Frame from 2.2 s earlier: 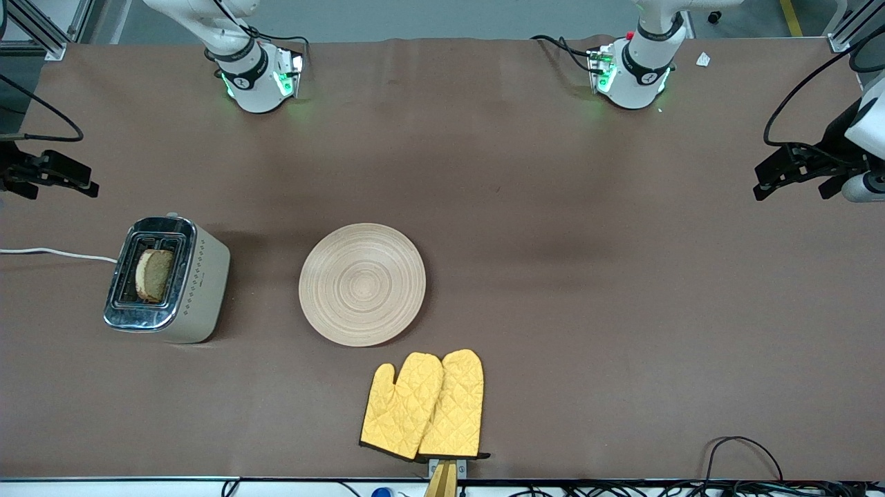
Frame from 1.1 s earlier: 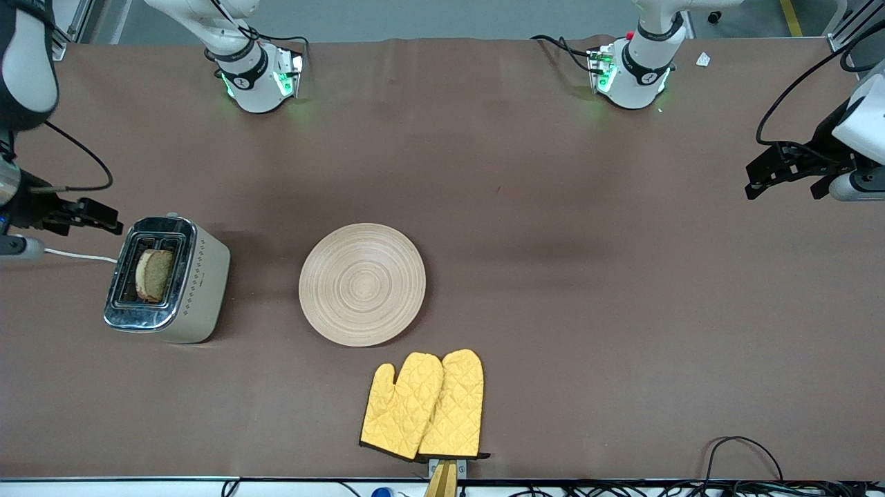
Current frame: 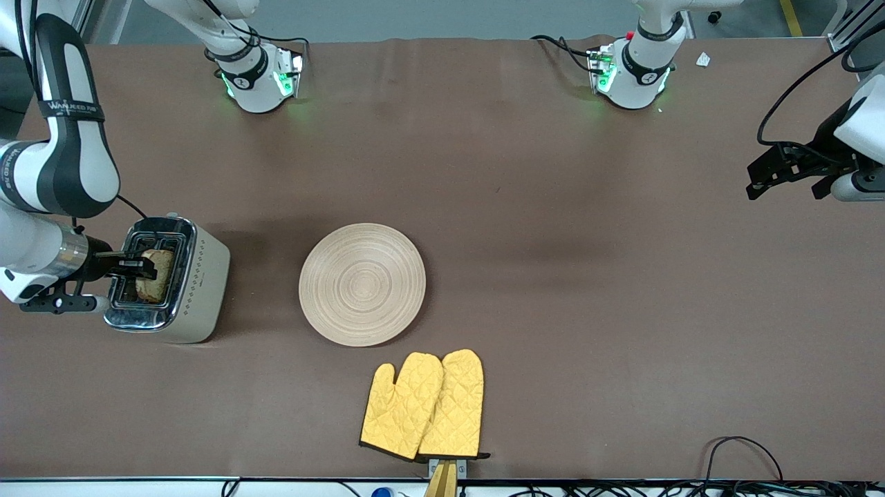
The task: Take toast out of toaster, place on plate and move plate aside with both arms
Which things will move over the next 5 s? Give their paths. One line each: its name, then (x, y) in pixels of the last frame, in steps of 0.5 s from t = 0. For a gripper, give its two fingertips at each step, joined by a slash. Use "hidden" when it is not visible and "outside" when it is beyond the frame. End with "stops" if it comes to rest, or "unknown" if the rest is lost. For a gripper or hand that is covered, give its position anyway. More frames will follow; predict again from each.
slice of toast: (156, 276) (152, 275) (153, 273) (177, 270) (240, 275) (292, 277) (341, 278) (367, 276) (360, 276) (350, 276) (345, 275)
robot's right gripper: (133, 275)/(153, 274) (141, 276)/(145, 276) (109, 268)/(114, 268) (154, 263)/(159, 263) (226, 269)/(230, 270) (285, 265)/(289, 266) (338, 272)/(342, 272) (356, 268)/(359, 268) (349, 274)/(353, 274) (325, 276)/(328, 276) (315, 274)/(318, 274)

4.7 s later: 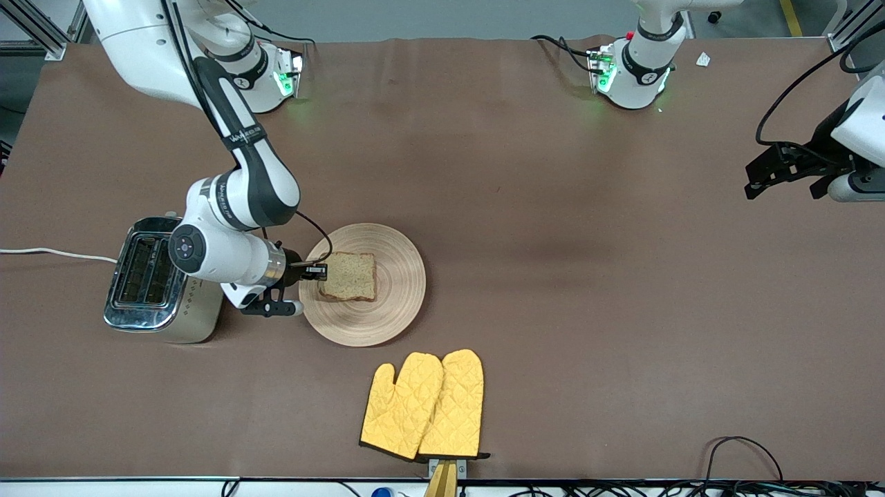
slice of toast: (347, 276) (343, 275) (336, 275) (337, 276) (337, 277) (337, 277) (337, 277) (337, 277) (358, 291) (440, 293) (546, 287)
round wooden plate: (362, 284) (362, 284) (362, 284) (362, 284) (362, 284) (362, 284) (362, 284) (362, 284) (381, 300) (467, 304) (575, 297)
robot's left gripper: (750, 194)/(810, 194) (745, 197)/(803, 197) (691, 192)/(738, 197) (609, 243)/(642, 245) (513, 275)/(543, 275) (440, 279)/(465, 281) (407, 278)/(432, 281) (403, 277)/(417, 279) (427, 298)/(430, 299) (517, 308)/(518, 309) (630, 301)/(631, 302)
robot's right gripper: (320, 276)/(323, 276) (313, 273)/(317, 273) (297, 276)/(312, 276) (271, 280)/(305, 280) (192, 285)/(234, 285) (82, 280)/(134, 279) (25, 244)/(84, 243) (15, 228)/(75, 225) (11, 191)/(71, 186) (32, 198)/(89, 192) (44, 202)/(104, 194)

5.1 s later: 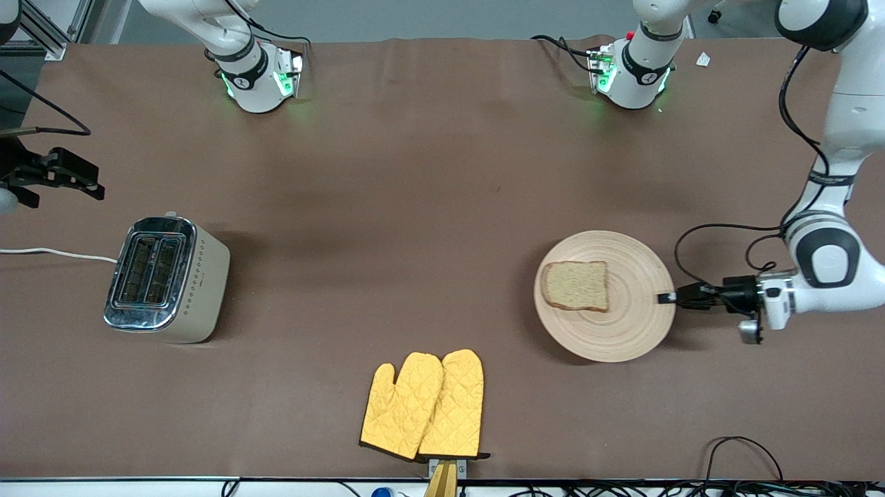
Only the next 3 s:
slice of toast: (575, 286) (607, 280) stops
round wooden plate: (604, 295) (635, 290) stops
robot's left gripper: (658, 300)/(659, 301) (685, 292)/(685, 293) (699, 292)/(704, 298) (733, 294)/(758, 308) (722, 263)/(771, 283) (747, 223)/(811, 234) (752, 215)/(816, 223)
robot's right gripper: (39, 202)/(100, 194) (13, 199)/(74, 195) (21, 200)/(81, 195) stops

